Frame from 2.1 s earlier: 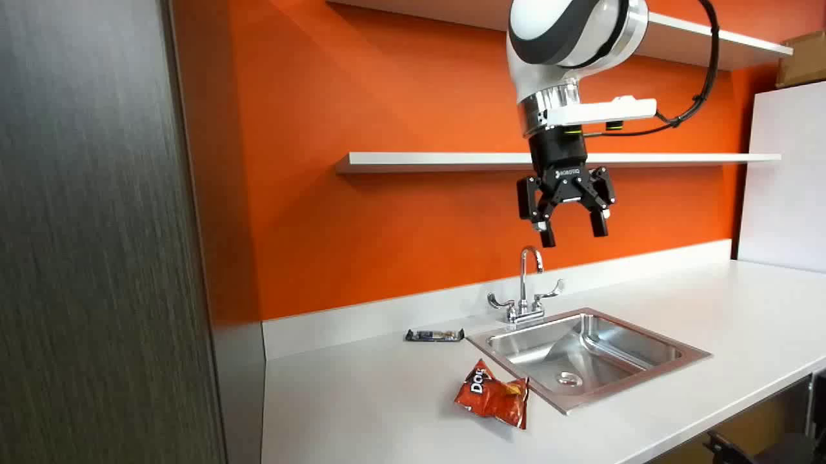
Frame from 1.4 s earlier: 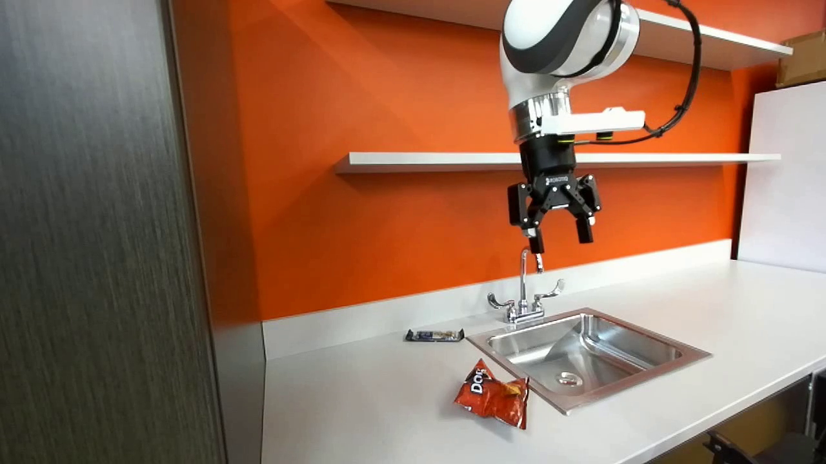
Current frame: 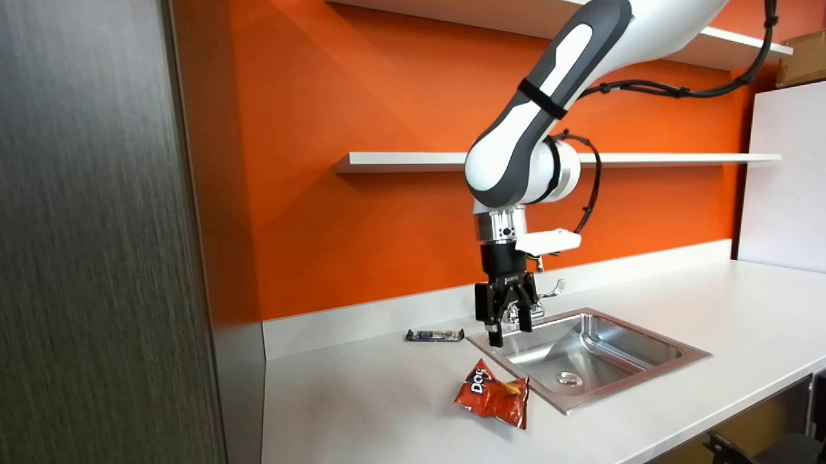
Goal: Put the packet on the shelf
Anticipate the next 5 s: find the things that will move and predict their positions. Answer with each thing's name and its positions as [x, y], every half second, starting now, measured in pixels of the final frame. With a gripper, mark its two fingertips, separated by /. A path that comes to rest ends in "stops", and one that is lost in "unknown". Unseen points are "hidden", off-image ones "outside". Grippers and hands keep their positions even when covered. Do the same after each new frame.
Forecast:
red Doritos chip packet: [493, 396] [493, 396] [493, 396] [493, 396] [493, 396] [493, 396] [493, 396] [493, 394] [493, 389] [486, 377] [480, 356]
gripper: [524, 330]/[499, 345] [526, 350]/[507, 366] [521, 366]/[503, 384] [512, 379]/[496, 400] [503, 373]/[490, 395] [500, 367]/[488, 389] [502, 371]/[489, 393] [499, 383]/[492, 395] [493, 381]/[493, 382] [489, 374]/[488, 375] [479, 346]/[478, 347]

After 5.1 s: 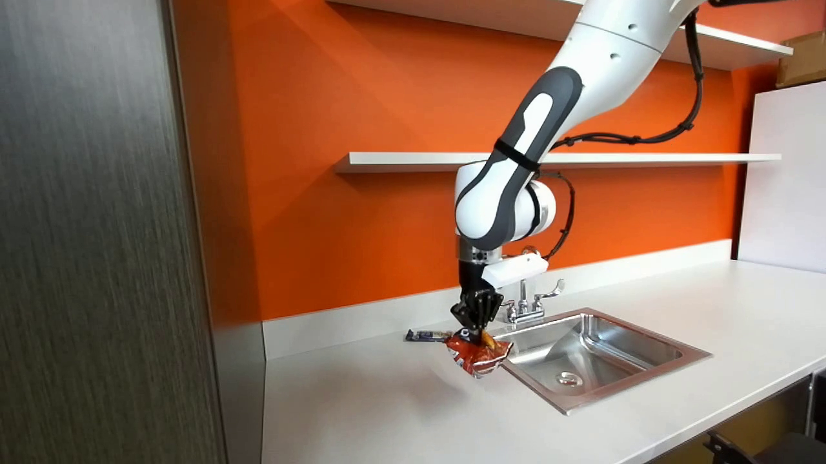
red Doritos chip packet: [479, 352] [470, 303] [459, 231] [444, 164] [438, 126] [429, 127] [415, 134] [404, 137] stops
gripper: [478, 342]/[478, 343] [472, 296]/[472, 296] [462, 220]/[462, 221] [444, 148]/[443, 148] [438, 120]/[438, 120] [431, 121]/[430, 121] [416, 131]/[416, 131] [406, 133]/[402, 132] [419, 127]/[395, 127] [436, 113]/[401, 111] [459, 112]/[420, 112]

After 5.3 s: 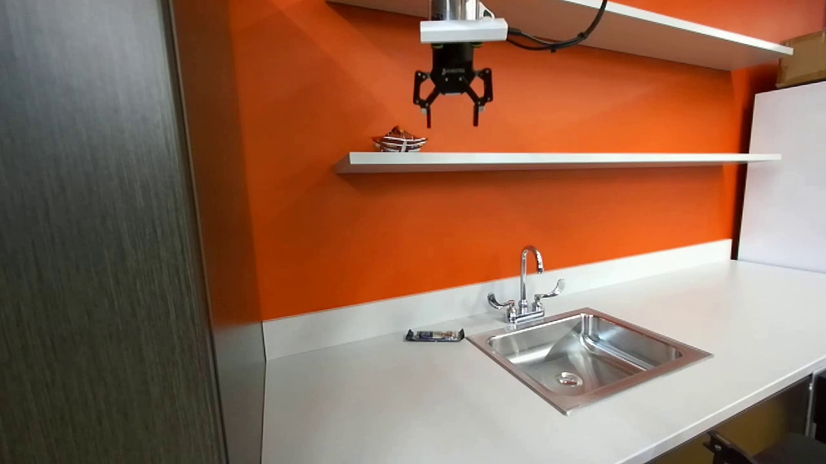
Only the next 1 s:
gripper: [474, 125]/[432, 128] [506, 172]/[464, 177] [534, 216]/[498, 223]

